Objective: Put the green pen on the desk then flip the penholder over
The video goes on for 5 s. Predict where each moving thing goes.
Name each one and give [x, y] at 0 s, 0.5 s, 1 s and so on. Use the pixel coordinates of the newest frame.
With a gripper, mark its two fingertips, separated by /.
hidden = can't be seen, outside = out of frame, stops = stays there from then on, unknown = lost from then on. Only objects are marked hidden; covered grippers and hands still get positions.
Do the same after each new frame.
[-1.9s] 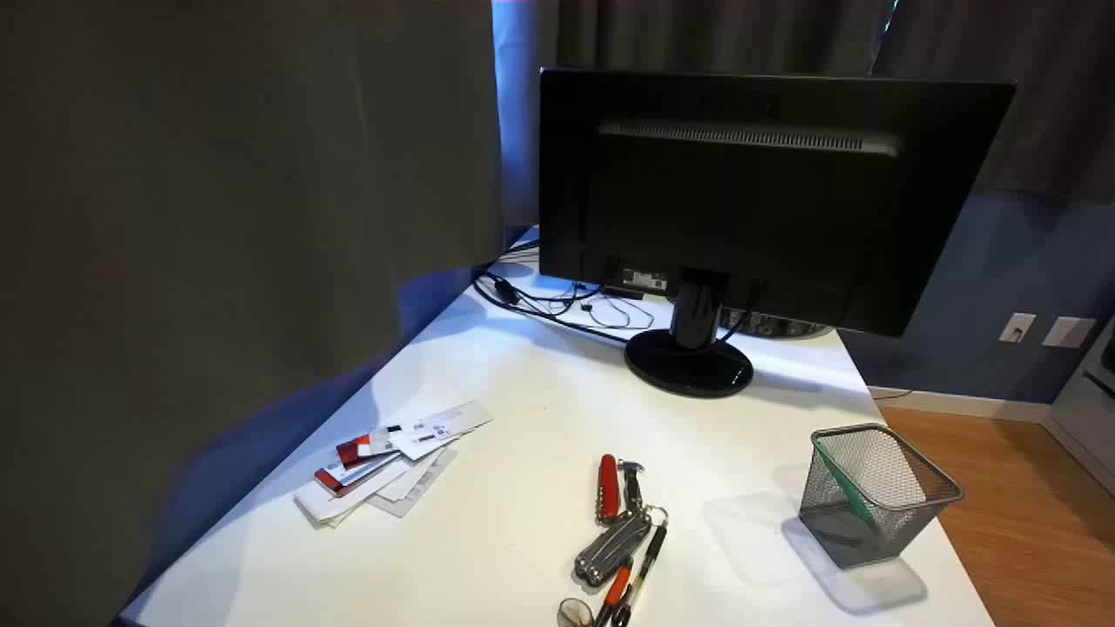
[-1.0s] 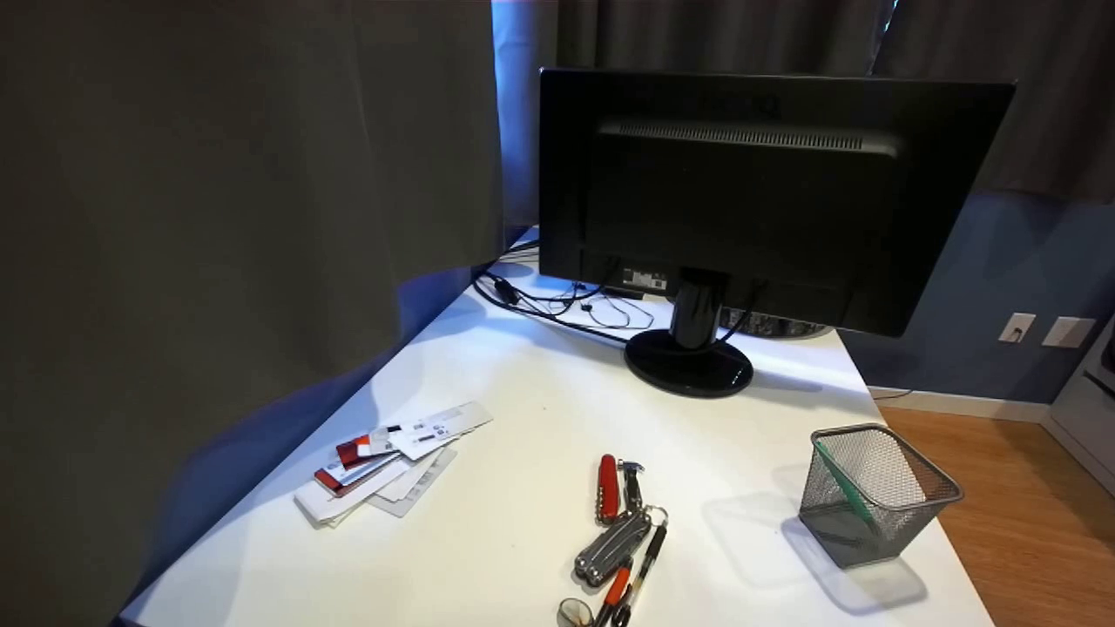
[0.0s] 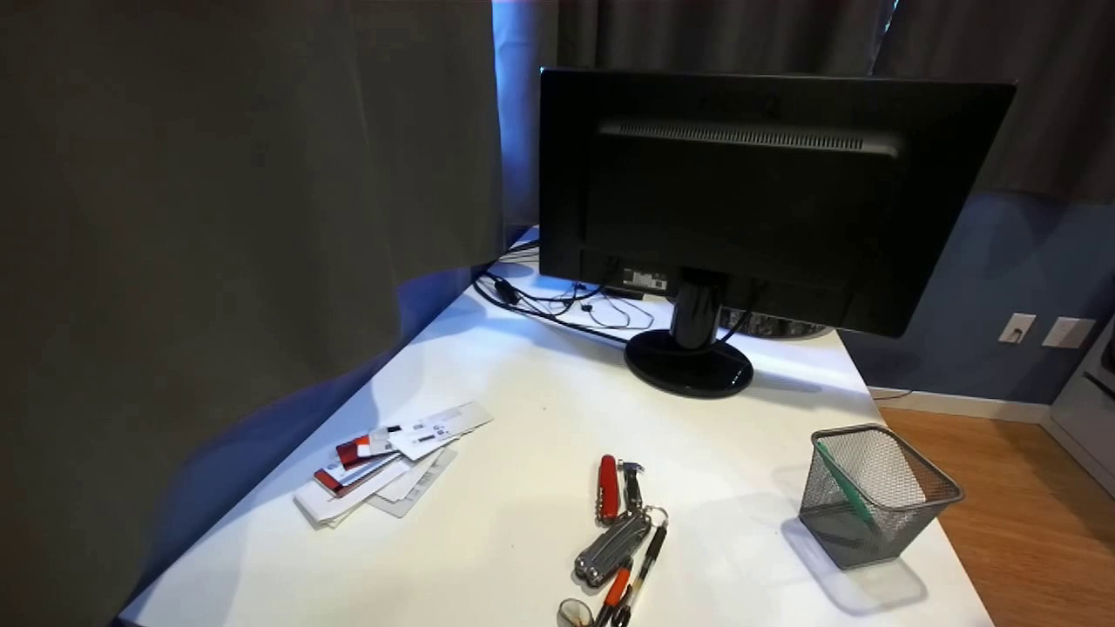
gripper: outside [938, 374]/[968, 431] [884, 407]/[923, 466] [872, 409]/[904, 464] [862, 424]/[889, 475] [856, 440]/[877, 481] [846, 449]/[864, 488] [844, 456]/[859, 490] [847, 469]/[855, 488] [842, 474]/[848, 492] [840, 481]/[842, 488]

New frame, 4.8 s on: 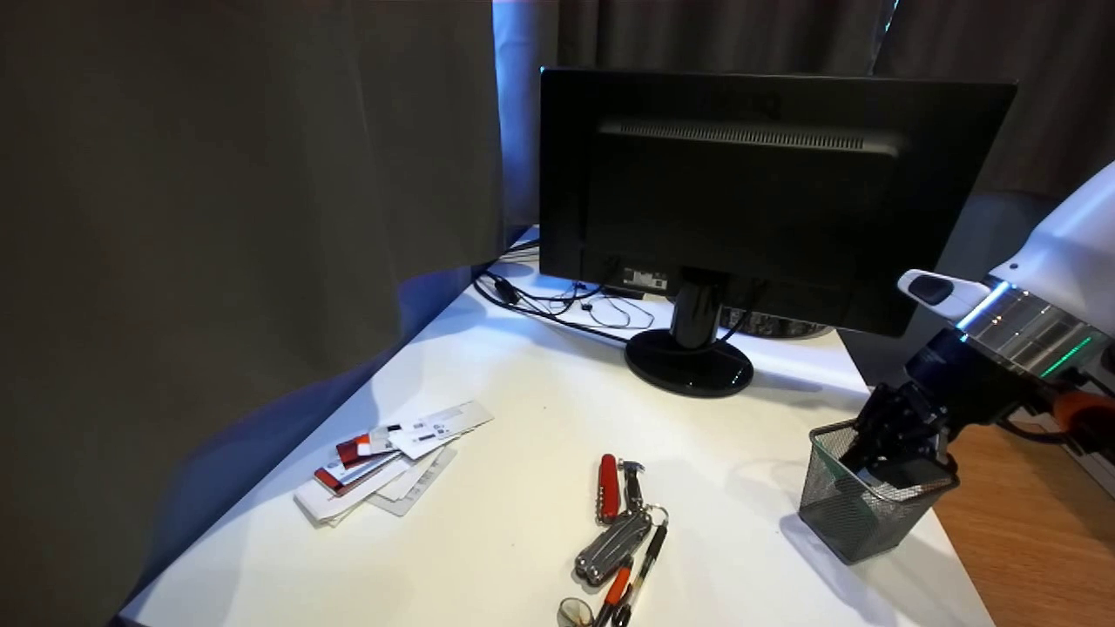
green pen: [847, 488] [845, 488] [846, 481] [850, 458] [856, 416] [860, 390] [856, 406] [837, 454] [803, 486] [769, 517] [753, 531]
gripper: [840, 475]/[845, 492] [838, 477]/[840, 484] [832, 464]/[834, 471] [841, 452]/[843, 459] [846, 399]/[848, 406] [847, 375]/[851, 383] [843, 385]/[846, 392] [813, 440]/[815, 448] [791, 457]/[793, 472] [789, 403]/[791, 441] [845, 394]/[835, 438]

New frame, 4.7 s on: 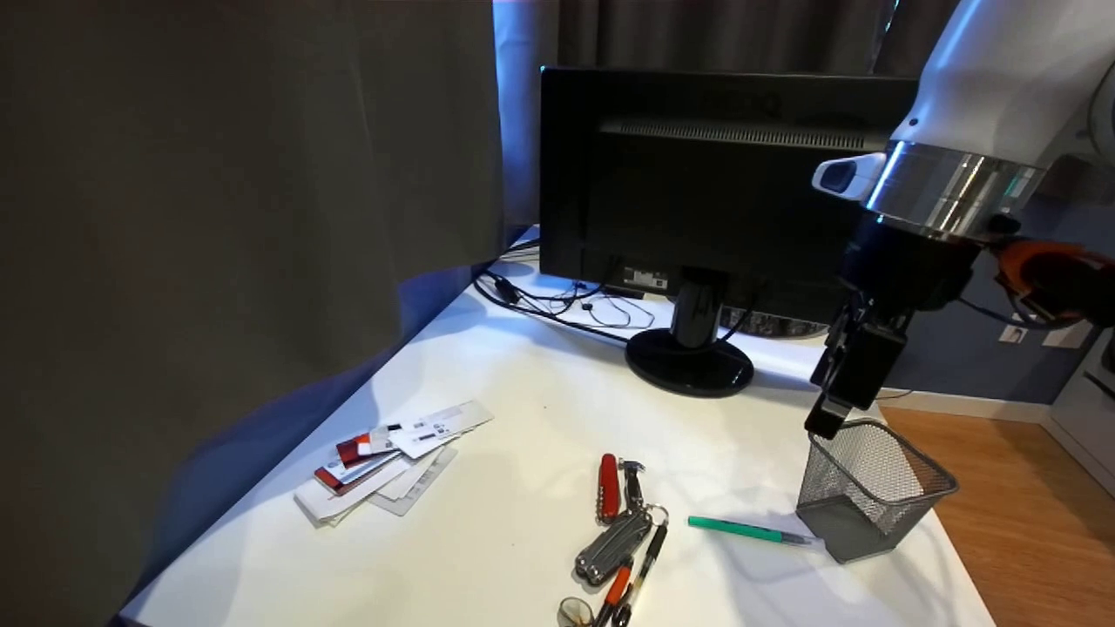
gray mesh penholder: [869, 488] [870, 488] [871, 488] [869, 486] [847, 455] [833, 450] [828, 453] [830, 467] stops
gripper: [821, 386]/[818, 432] [854, 410]/[839, 453] [845, 446]/[826, 481] [826, 460]/[817, 472] [813, 424]/[811, 425] [805, 405]/[803, 405] [810, 416]/[808, 415] [814, 417]/[811, 414] [848, 442]/[829, 430] [878, 409]/[844, 401] [902, 370]/[876, 386]

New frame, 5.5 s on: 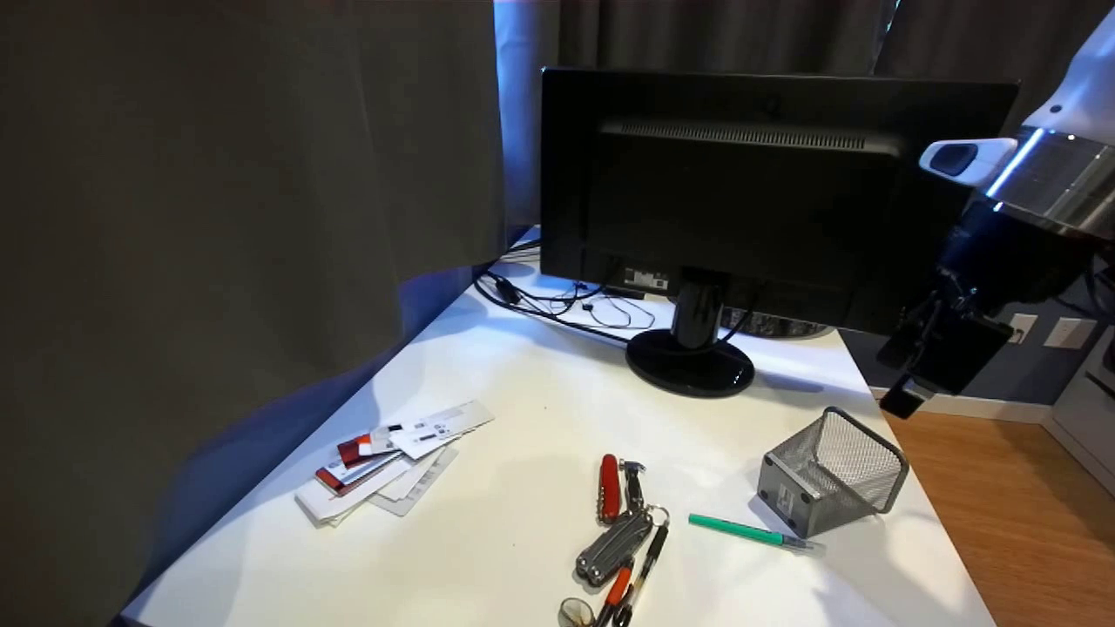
gray mesh penholder: [833, 472] [833, 472] [833, 472] [833, 472] [833, 472] [833, 472] [832, 470] [830, 467] [828, 464] [812, 439] [808, 426]
gripper: [886, 364]/[891, 409] [850, 371]/[876, 429] [841, 392]/[885, 457] [820, 437]/[894, 509] [795, 434]/[867, 503] [773, 437]/[838, 503] [764, 444]/[827, 506] [765, 458]/[825, 516] [766, 460]/[814, 507] [748, 415]/[784, 462] [753, 382]/[777, 427]

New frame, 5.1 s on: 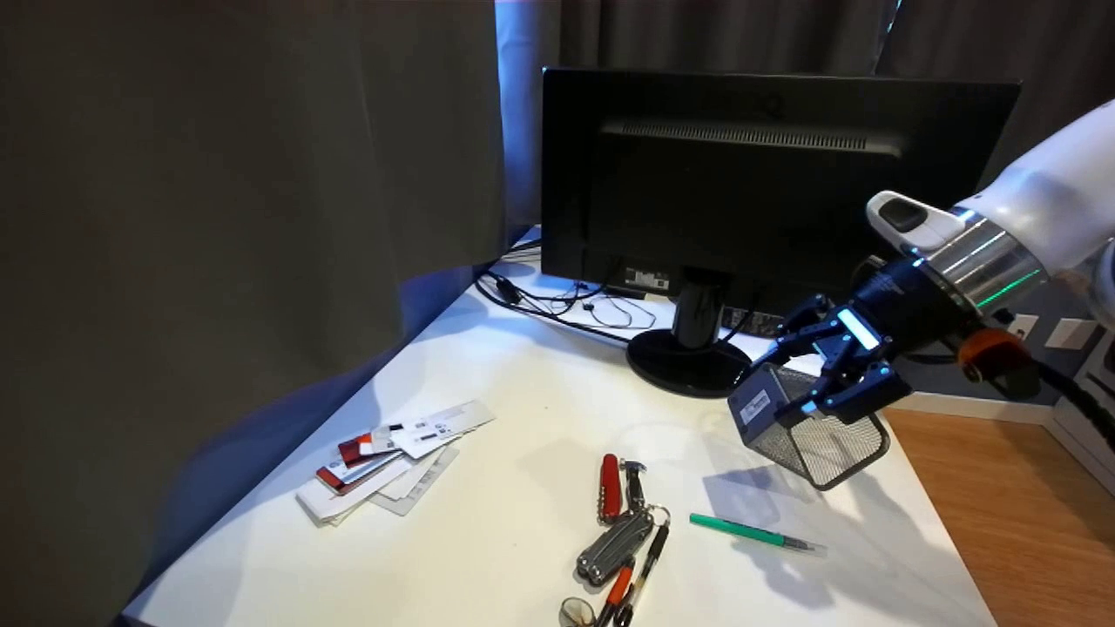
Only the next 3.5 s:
gray mesh penholder: [808, 425] [807, 440] [808, 446] [796, 458] [792, 472] stops
gripper: [756, 376]/[778, 421] [766, 381]/[785, 426] [782, 387]/[800, 433] [780, 393]/[792, 433] [785, 386]/[799, 434] [792, 367]/[799, 412] [818, 347]/[828, 393] [845, 372]/[864, 430]

